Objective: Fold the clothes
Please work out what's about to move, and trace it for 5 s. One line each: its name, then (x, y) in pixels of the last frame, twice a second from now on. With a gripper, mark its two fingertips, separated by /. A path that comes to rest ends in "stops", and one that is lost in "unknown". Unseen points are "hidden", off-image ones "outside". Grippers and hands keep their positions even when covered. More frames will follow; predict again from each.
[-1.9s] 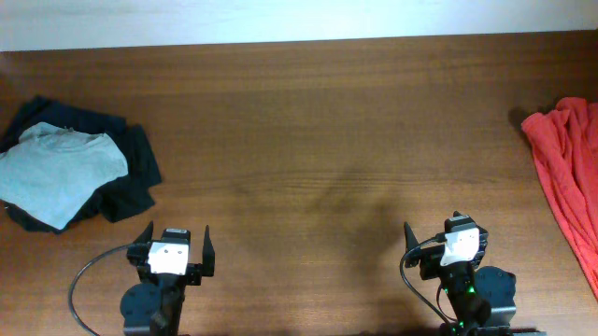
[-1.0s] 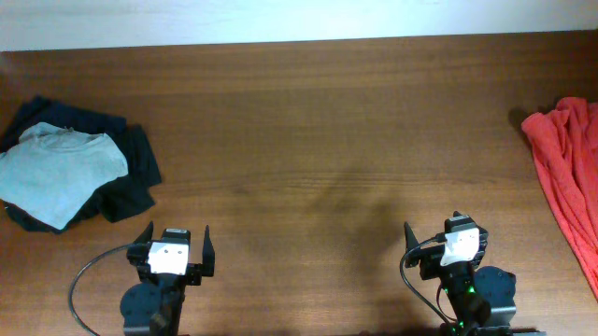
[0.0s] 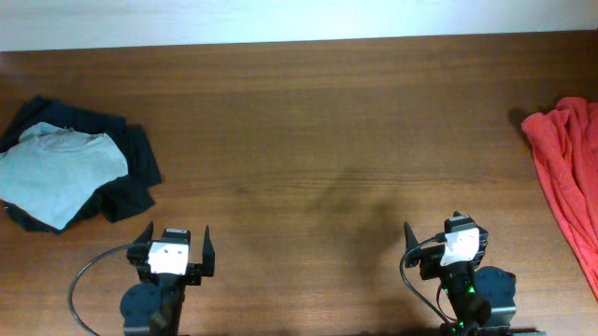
robot's left gripper: (154, 223)/(205, 228) (154, 223)/(205, 228) (154, 223)/(205, 228) (187, 214)/(235, 235) (160, 172)/(217, 191) (185, 150)/(230, 159) (191, 156)/(233, 162) (191, 155)/(234, 162) (191, 155)/(234, 162) (191, 154)/(234, 161) (191, 148)/(233, 156)
robot's right gripper: (407, 224)/(454, 214) (407, 224)/(454, 214) (407, 224)/(454, 214) (380, 237)/(418, 211) (402, 204)/(447, 189) (391, 169)/(433, 166) (490, 146)/(528, 174) (541, 160)/(560, 190) (550, 151)/(559, 172) (539, 133)/(552, 154) (537, 131)/(571, 144)

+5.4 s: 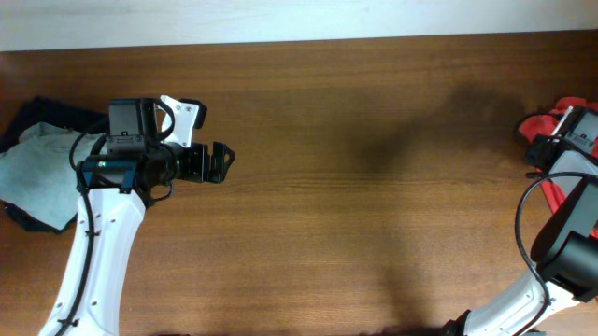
orange-red soccer T-shirt: (570, 177) (495, 177) (392, 194) (355, 205) (359, 205) (362, 205) (367, 196) (374, 171) (382, 147) (346, 146) (340, 147)
crumpled red garment: (577, 191) (564, 175) stops
robot's left gripper: (191, 148)/(233, 156) (191, 148)/(234, 156) (161, 96)/(215, 111) (154, 109)/(209, 121) (161, 110)/(215, 123) (162, 110)/(215, 123) (162, 111)/(215, 124) (162, 109)/(215, 123) (149, 104)/(205, 116) (141, 113)/(198, 122) (210, 128)/(250, 137)
robot's right gripper: (543, 153)/(553, 157) (426, 70)/(426, 70) (275, 146)/(275, 146) (358, 153)/(391, 150) (459, 200)/(490, 219) (473, 218)/(491, 233) (484, 166)/(485, 167) outside (337, 62)/(338, 62) (261, 131)/(290, 121) (406, 133)/(435, 140)

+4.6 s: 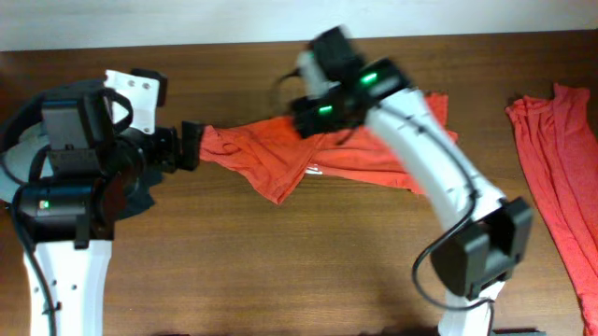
orange-red soccer T-shirt: (336, 147) (341, 147) (341, 147) (341, 147) (341, 147) (341, 147) (325, 146) (291, 141) (270, 138) stops
robot's left gripper: (155, 117)/(210, 128) (210, 135)/(249, 143) (212, 158)/(257, 165) (235, 175)/(266, 172) (257, 171)/(284, 171) (272, 169)/(272, 169) (233, 113)/(233, 113) (194, 55)/(194, 55) (168, 96)/(206, 82) (232, 151)/(262, 155) (243, 177)/(265, 186)
robot's right gripper: (301, 126)/(331, 121) (407, 135)/(437, 143) (424, 142)/(482, 145) (387, 173)/(435, 180) (407, 166)/(454, 180) (416, 164)/(464, 178) (415, 164)/(461, 179) (400, 163)/(443, 170) (393, 166)/(435, 173) stops

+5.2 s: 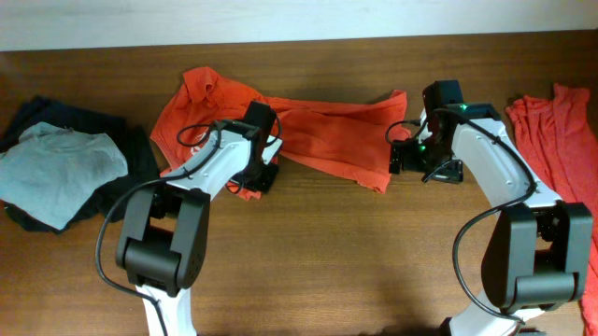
orange-red soccer T-shirt: (265, 137) (267, 136) (258, 143) (245, 151) (241, 152) (241, 154) (249, 147) (252, 143) (280, 209) (320, 186) (312, 166)
robot's left gripper: (255, 186)/(255, 186) (189, 141)/(189, 141) (128, 134)/(128, 134) (105, 140)/(105, 140) (105, 140)/(105, 140) (106, 139)/(106, 139) (106, 137)/(106, 137) (64, 116)/(64, 116) (26, 153)/(26, 153) (117, 35)/(117, 35) (173, 20)/(210, 19)
robot's right gripper: (393, 169)/(434, 177) (388, 135)/(415, 140) (367, 175)/(402, 183) (359, 134)/(381, 140) (347, 151)/(362, 153) (352, 159)/(355, 159) (399, 132)/(399, 132) (499, 102)/(499, 102) (573, 110)/(574, 110) (568, 78)/(568, 79) (465, 44)/(491, 57)

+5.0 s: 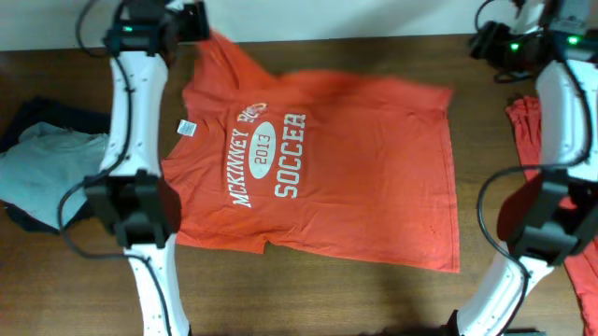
orange-red soccer T-shirt: (312, 166) (312, 167) (312, 167) (312, 167) (309, 167) (305, 172) (305, 177) stops
robot's left gripper: (173, 20)/(210, 19) (138, 69)/(188, 64) (120, 145)/(176, 128) (170, 227)/(211, 209) (194, 239)/(205, 233) (189, 252)/(190, 252) (189, 257)/(195, 253) (183, 269)/(204, 253) (204, 273)/(214, 267) (205, 273)/(219, 265) (214, 237)/(214, 237)
robot's right gripper: (465, 44)/(491, 57) (459, 81)/(489, 96) (468, 123)/(506, 140) (428, 194)/(459, 212) (416, 230)/(442, 249) (441, 252)/(442, 252) (449, 263)/(451, 265) (434, 240)/(471, 267) (434, 239)/(471, 266) (433, 239)/(469, 265) (420, 229)/(449, 247)

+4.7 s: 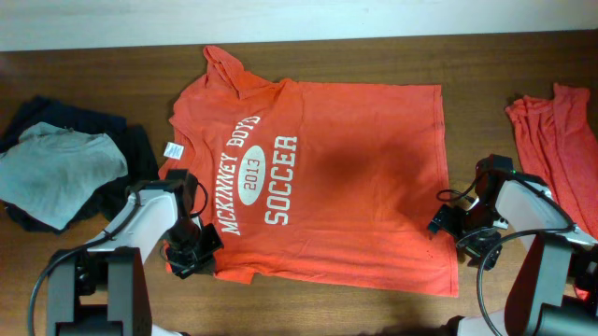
orange-red soccer T-shirt: (306, 179) (310, 174) (310, 174) (310, 174) (310, 174) (310, 174) (310, 173) (308, 160) (304, 143) stops
robot's left gripper: (213, 271)/(213, 271) (212, 221)/(212, 221) (211, 222)/(211, 222) (209, 221)/(209, 221) (209, 221)/(209, 221) (209, 220)/(209, 220) (209, 219)/(209, 219) (208, 209)/(208, 209) (201, 169)/(201, 169) (189, 169)/(211, 163) (200, 191)/(212, 188)
robot's right gripper: (432, 238)/(468, 264) (411, 223)/(435, 239) (414, 251)/(439, 271) (415, 274)/(430, 287) (407, 273)/(432, 295) (407, 273)/(432, 296) (429, 284)/(429, 284) (431, 241)/(431, 241) (432, 196)/(432, 196) (433, 169)/(443, 181) (424, 190)/(446, 210)

